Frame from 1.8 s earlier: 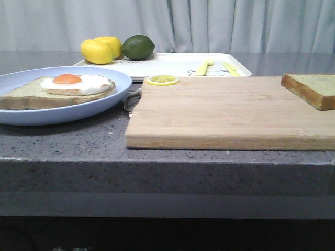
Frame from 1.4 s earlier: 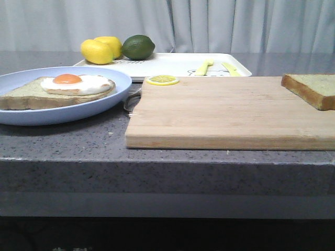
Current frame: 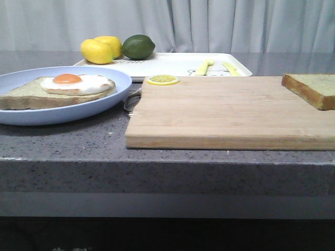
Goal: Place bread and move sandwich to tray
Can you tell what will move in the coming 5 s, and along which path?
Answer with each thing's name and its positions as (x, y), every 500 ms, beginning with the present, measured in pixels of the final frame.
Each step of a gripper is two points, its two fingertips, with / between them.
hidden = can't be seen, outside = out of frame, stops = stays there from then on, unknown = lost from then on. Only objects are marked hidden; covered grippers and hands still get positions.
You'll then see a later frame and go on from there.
plain bread slice: (320, 91) (320, 91) (320, 91) (320, 91) (320, 91) (316, 90) (288, 38) (138, 13) (55, 49) (49, 73) (49, 75)
right gripper: outside outside outside outside outside outside outside outside (84, 51)/(95, 59) (81, 48)/(97, 63) (103, 41)/(121, 61)

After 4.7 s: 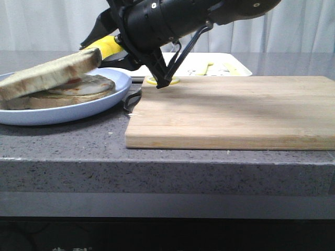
plain bread slice: (48, 74) (49, 75) (49, 75) (49, 75) (49, 75) (49, 75) (49, 75) (49, 75) (48, 74) (44, 66) (46, 48)
light blue plate: (58, 96) (58, 96) (58, 96) (58, 96) (58, 96) (58, 96) (58, 96) (58, 96) (56, 95) (48, 91) (48, 75)
bread slice with fried egg: (58, 93) (58, 93) (58, 93) (58, 93) (58, 93) (58, 93) (58, 93) (58, 93) (56, 92) (50, 88) (51, 73)
right gripper: (80, 47)/(98, 66) (116, 37)/(134, 58) outside outside outside outside outside outside outside outside outside

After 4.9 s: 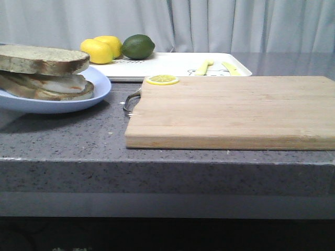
plain bread slice: (40, 60) (68, 4) (129, 35) (136, 41) (142, 47) stops
light blue plate: (42, 88) (72, 26) (131, 53) (138, 57) (145, 62) stops
bread slice with fried egg: (44, 86) (78, 24) (135, 51) (142, 55) (149, 58) stops
left gripper: outside (14, 8)/(5, 17) (90, 40)/(83, 45) (102, 44)/(90, 55) (113, 49)/(97, 65) (98, 30)/(92, 35) outside outside outside outside outside

